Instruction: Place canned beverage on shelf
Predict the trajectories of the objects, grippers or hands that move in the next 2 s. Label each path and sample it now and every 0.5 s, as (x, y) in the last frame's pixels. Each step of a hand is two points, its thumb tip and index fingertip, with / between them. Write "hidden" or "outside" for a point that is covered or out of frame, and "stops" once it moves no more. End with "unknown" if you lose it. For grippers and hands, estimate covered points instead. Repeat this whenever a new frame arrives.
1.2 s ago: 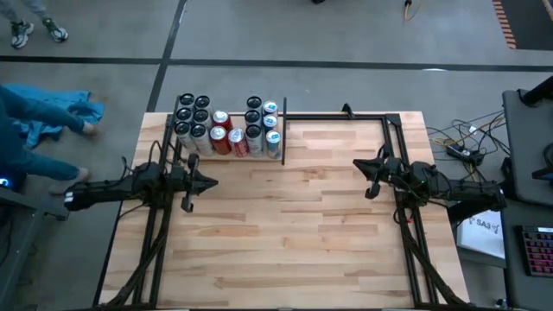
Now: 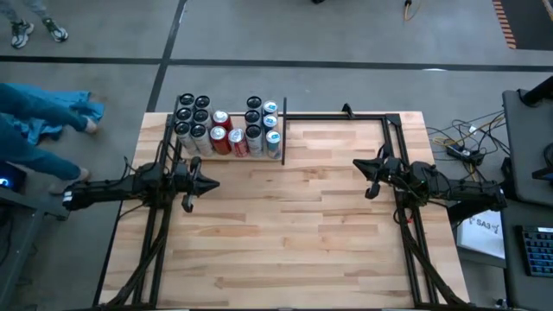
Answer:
human hand: outside (54, 49)/(52, 55) (68, 32)/(65, 38) (74, 17)/(69, 23) (67, 11)/(62, 17)

